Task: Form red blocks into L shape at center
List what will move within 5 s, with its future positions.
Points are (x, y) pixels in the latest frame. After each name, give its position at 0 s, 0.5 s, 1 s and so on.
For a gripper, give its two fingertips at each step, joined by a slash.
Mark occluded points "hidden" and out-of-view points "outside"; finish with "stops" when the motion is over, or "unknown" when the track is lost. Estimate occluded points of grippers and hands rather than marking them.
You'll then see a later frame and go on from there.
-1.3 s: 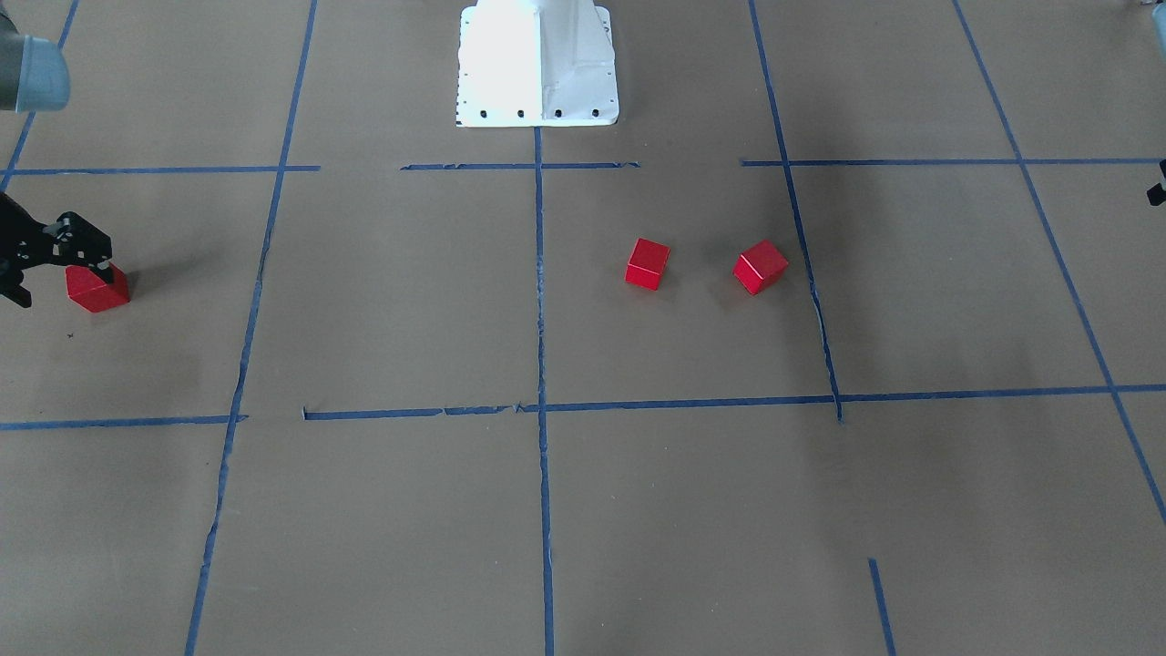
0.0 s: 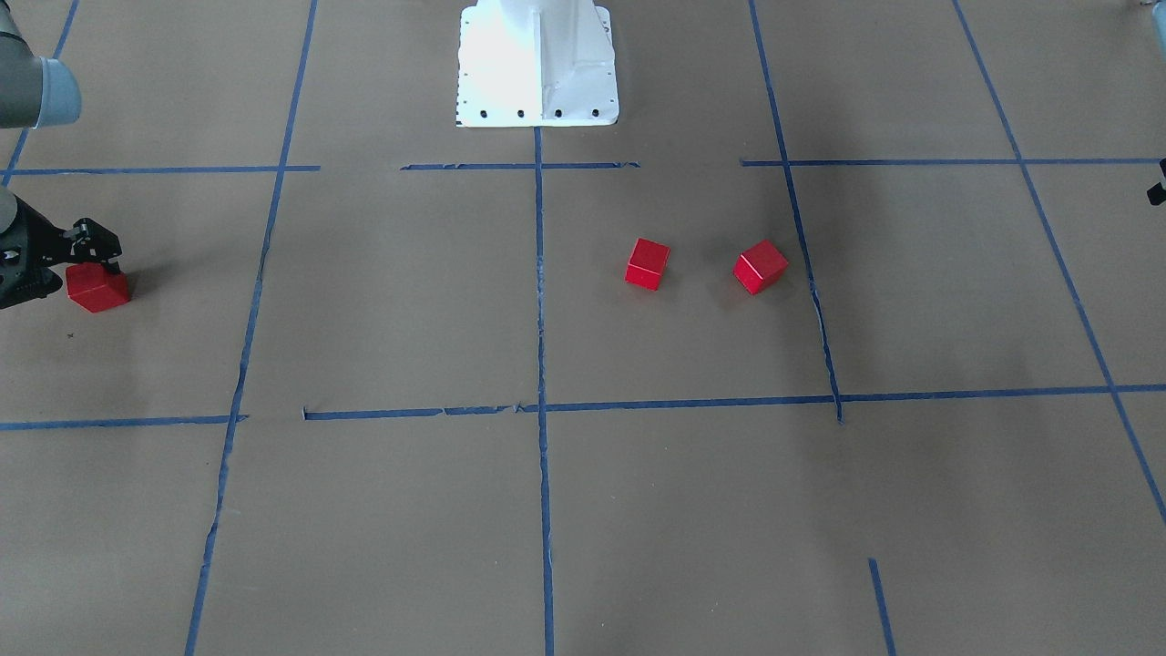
red block: (97, 284) (97, 284) (108, 278) (120, 272) (230, 266) (376, 264) (497, 268) (517, 270) (537, 272) stops
robot's right gripper: (118, 270)/(51, 291) (124, 272)/(63, 292) (128, 273)/(78, 290) (139, 264)/(100, 278) (245, 258)/(203, 267) (411, 255)/(371, 259) (518, 263)/(480, 264) (554, 271)/(518, 272) stops

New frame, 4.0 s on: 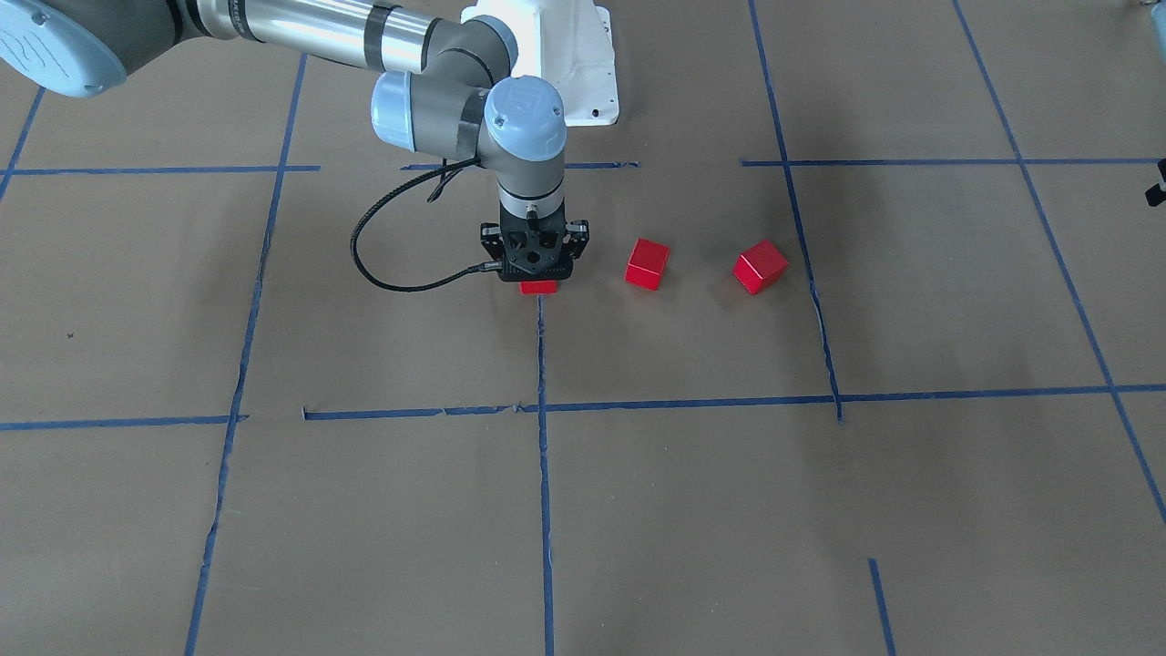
robot's left gripper: outside/(1152, 198) outside/(1151, 199) outside/(1150, 199) outside/(1150, 199) outside/(1147, 200) outside/(1109, 209) outside/(1101, 241) (1143, 281)/(1068, 259) (1033, 287)/(962, 256) (873, 289)/(804, 261) (723, 269)/(659, 252)
robot's right gripper: (557, 268)/(522, 269) (561, 265)/(526, 267) (560, 265)/(525, 267) (559, 265)/(520, 267) (575, 262)/(512, 266) (534, 300)/(464, 306) (347, 363)/(269, 378) (98, 334)/(15, 363) outside outside outside

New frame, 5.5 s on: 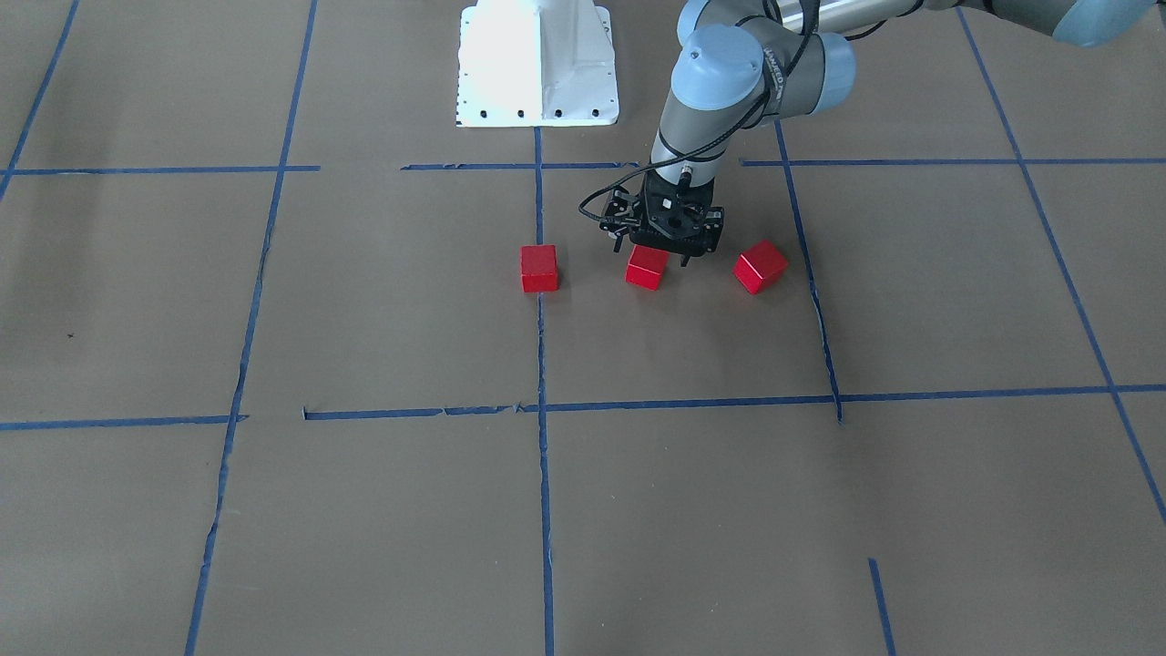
red block: (647, 264) (647, 264) (647, 264) (643, 269) (633, 285) (623, 301) hidden hidden hidden hidden hidden
robot's left gripper: (680, 262)/(619, 250) (678, 271)/(617, 260) (677, 276)/(618, 266) (669, 278)/(620, 270) (659, 286)/(624, 280) (641, 312)/(604, 313) (592, 334)/(555, 337) (568, 323)/(531, 325) (562, 316)/(526, 318) stops

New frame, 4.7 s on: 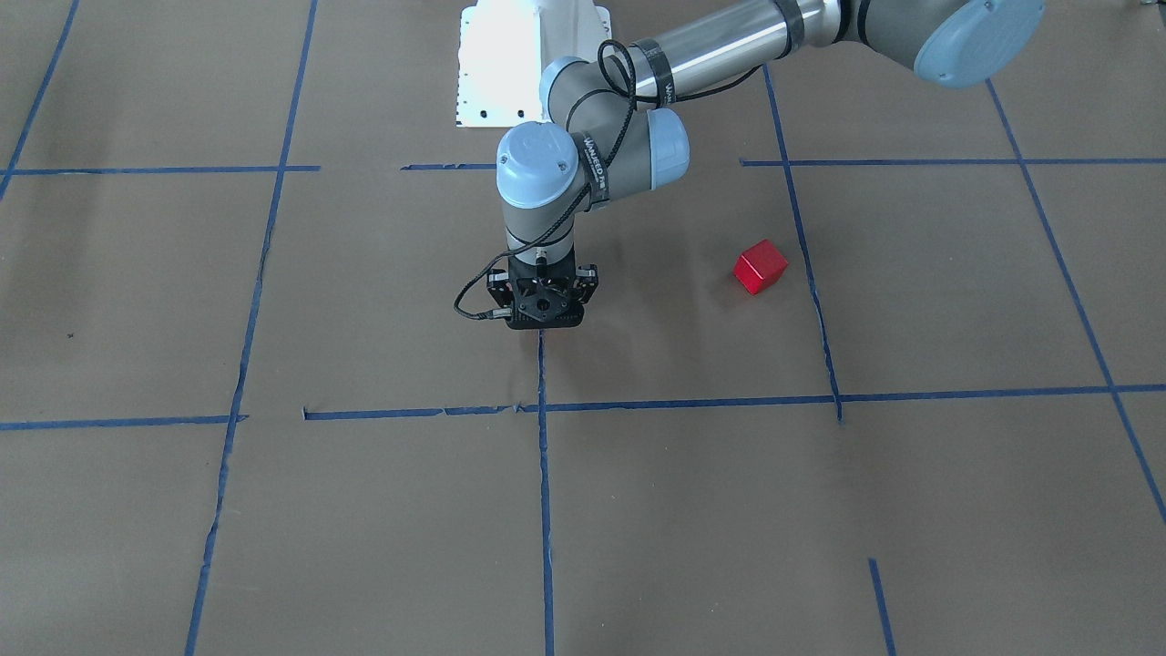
robot's left gripper: (562, 314)/(526, 316) (557, 312)/(521, 313) (554, 311)/(518, 313) (554, 311)/(518, 313) (554, 311)/(518, 313) (556, 313)/(520, 315) (556, 313)/(521, 315) (557, 313)/(521, 315) (567, 309)/(507, 312) (588, 311)/(521, 310) (714, 298)/(649, 282)

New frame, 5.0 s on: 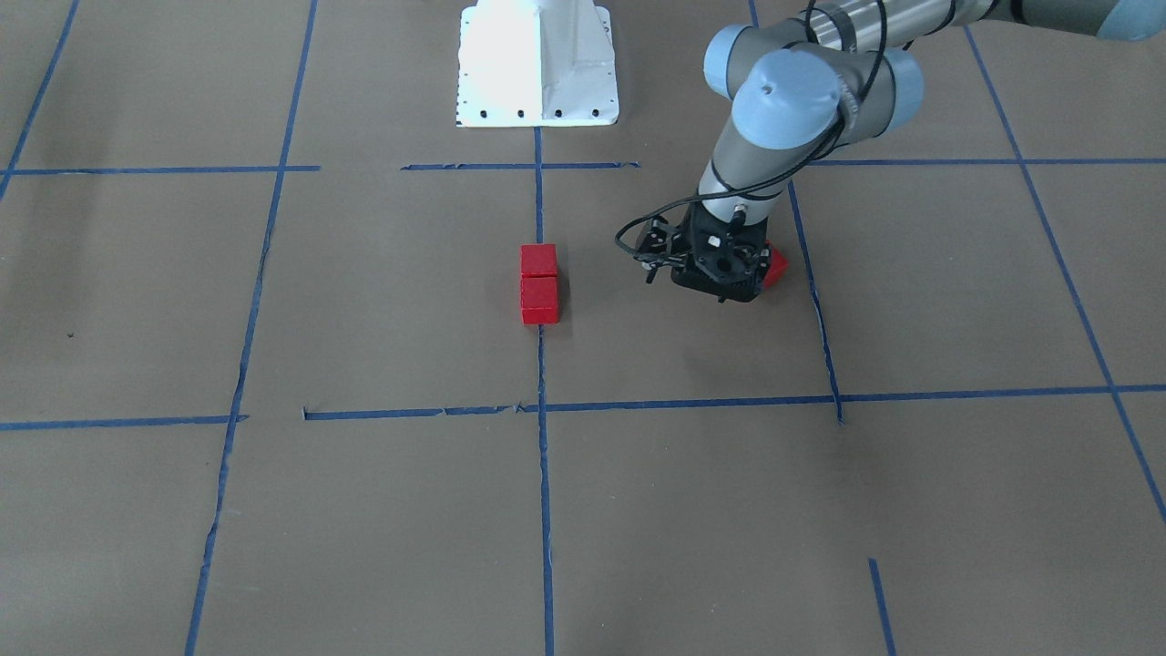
red block: (760, 266) (760, 266) (760, 266) (760, 266) (760, 266) (760, 266) (762, 267) (766, 267) (755, 272) (711, 283) (668, 295)
robot's left gripper: (714, 298)/(649, 282) (786, 271)/(721, 253) (803, 248)/(745, 260) (788, 236)/(741, 263) (780, 236)/(732, 263) (782, 244)/(735, 272) (785, 251)/(741, 277) (785, 261)/(745, 286) (775, 269)/(747, 286) (747, 278)/(725, 301) (687, 283)/(679, 314)

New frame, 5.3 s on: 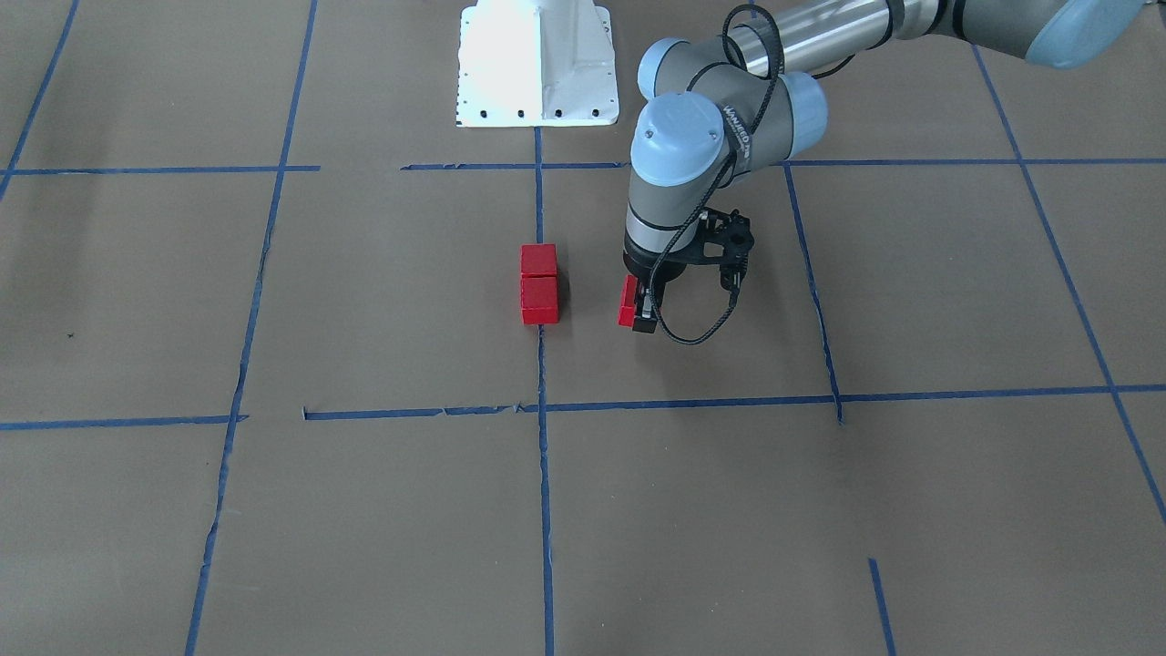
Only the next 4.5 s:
red block: (639, 302) (618, 301) (596, 300) (581, 299) stops
robot's left gripper: (648, 296)/(643, 329) (612, 291)/(608, 324) (594, 294)/(592, 327) (588, 291)/(587, 324) stops

